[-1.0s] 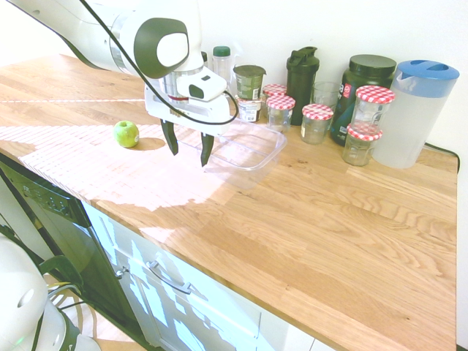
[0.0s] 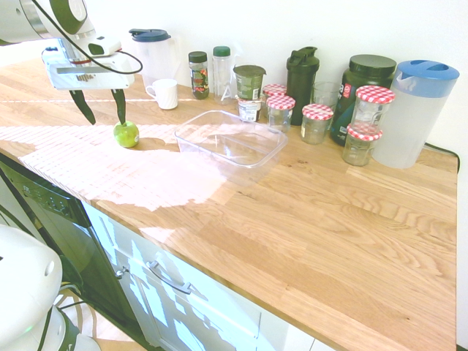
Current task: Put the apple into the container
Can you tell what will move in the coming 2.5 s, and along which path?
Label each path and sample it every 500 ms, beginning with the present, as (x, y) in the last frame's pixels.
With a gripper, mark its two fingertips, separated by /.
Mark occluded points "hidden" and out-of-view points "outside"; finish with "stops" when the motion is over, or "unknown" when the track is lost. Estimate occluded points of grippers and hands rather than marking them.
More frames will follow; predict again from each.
green apple: (126, 135) (126, 135) (126, 135) (138, 115) (170, 100) (212, 125)
gripper: (123, 118)/(96, 118) (137, 127)/(111, 128) (139, 133)/(113, 134) (141, 125)/(121, 125) (206, 99)/(185, 95) (230, 136)/(210, 130)

